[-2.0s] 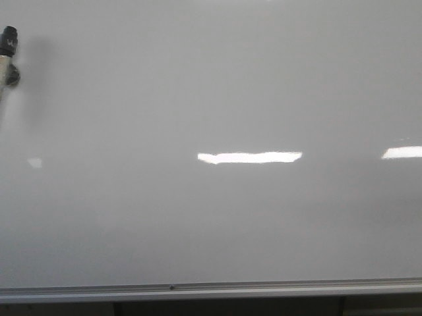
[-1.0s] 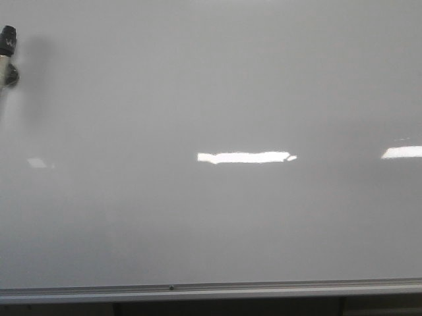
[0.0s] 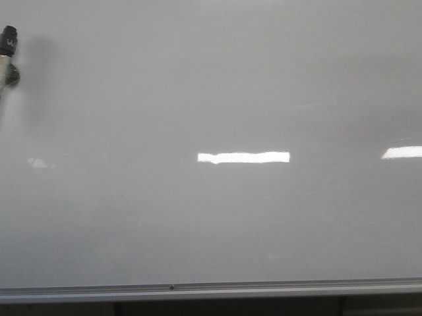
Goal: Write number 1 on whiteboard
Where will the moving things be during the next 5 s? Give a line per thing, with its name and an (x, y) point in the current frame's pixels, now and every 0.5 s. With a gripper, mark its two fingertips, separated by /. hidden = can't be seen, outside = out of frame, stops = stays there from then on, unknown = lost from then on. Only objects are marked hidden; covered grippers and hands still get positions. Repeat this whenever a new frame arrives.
white marker with black end: (3, 68) (3, 68) (3, 68) (3, 68) (3, 68) (3, 68) (3, 70) (0, 47) (5, 25) (39, 17) (71, 19)
left gripper: outside outside outside outside (7, 55)/(9, 84) (22, 66)/(16, 96) (23, 75)/(9, 106) outside outside (42, 74)/(30, 87) (47, 74)/(34, 89)

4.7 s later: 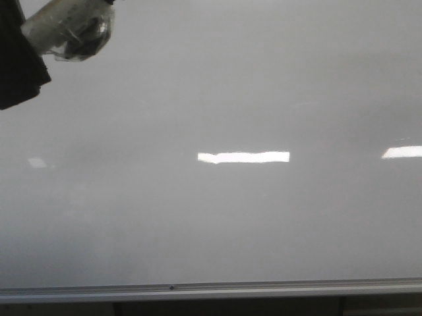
white marker with black end: (66, 20) (74, 18) (75, 18) (81, 13) (87, 15) (230, 27) (412, 38) hidden hidden (417, 13) (418, 41)
left gripper: (42, 74)/(30, 87) (50, 74)/(36, 91) (51, 74)/(37, 90) (58, 69)/(45, 86) (59, 70)/(45, 87) outside outside outside outside outside outside
right gripper: outside outside outside (154, 11)/(133, 2) (161, 5)/(144, 0) (294, 7)/(274, 1) outside outside outside outside outside

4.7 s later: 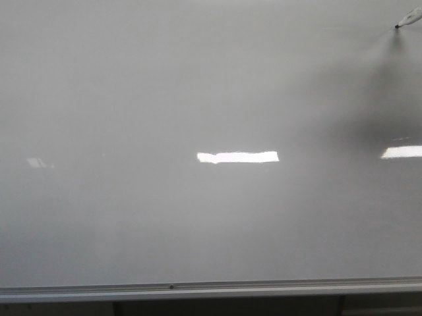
white marker with black end: (417, 13) (419, 57) hidden hidden (347, 0) (344, 0) (344, 1) hidden hidden hidden hidden
left gripper: outside outside outside outside outside (270, 11)/(246, 9) (263, 8)/(243, 13) outside outside outside (5, 85)/(0, 99)

